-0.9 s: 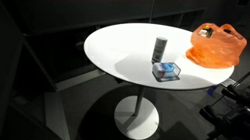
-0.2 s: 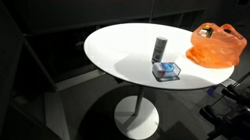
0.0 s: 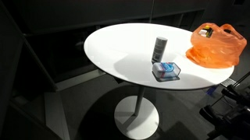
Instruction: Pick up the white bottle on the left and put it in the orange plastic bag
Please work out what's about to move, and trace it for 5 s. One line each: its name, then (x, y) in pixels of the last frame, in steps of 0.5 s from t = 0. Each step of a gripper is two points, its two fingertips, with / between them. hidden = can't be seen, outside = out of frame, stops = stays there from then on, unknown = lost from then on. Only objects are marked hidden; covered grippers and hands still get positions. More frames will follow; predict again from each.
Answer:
white cylindrical bottle: (159, 50) (159, 50) (159, 50) (159, 50) (159, 50) (159, 50) (161, 44) (175, 32) (197, 19) (219, 9) (237, 17)
black robot gripper: outside outside (167, 16)/(177, 6) (161, 30)/(171, 19) (156, 44)/(166, 32) (156, 46)/(163, 38) (159, 37)/(165, 33) outside outside outside (240, 7)/(245, 5)

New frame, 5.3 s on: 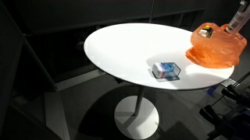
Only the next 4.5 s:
white cylindrical bottle: (238, 22) (224, 25) (207, 34) (197, 38) (196, 45) stops
orange plastic bag: (216, 47) (216, 47) (212, 48) (204, 50) (204, 51) (204, 51) stops
black robot gripper: (241, 12)/(246, 10) (222, 22)/(229, 19) (208, 28)/(216, 26) (200, 30)/(208, 29) (199, 42)/(206, 38) (199, 42)/(206, 39) (197, 41)/(208, 38) (199, 39)/(211, 35) (201, 35)/(215, 30) (212, 19)/(223, 13)

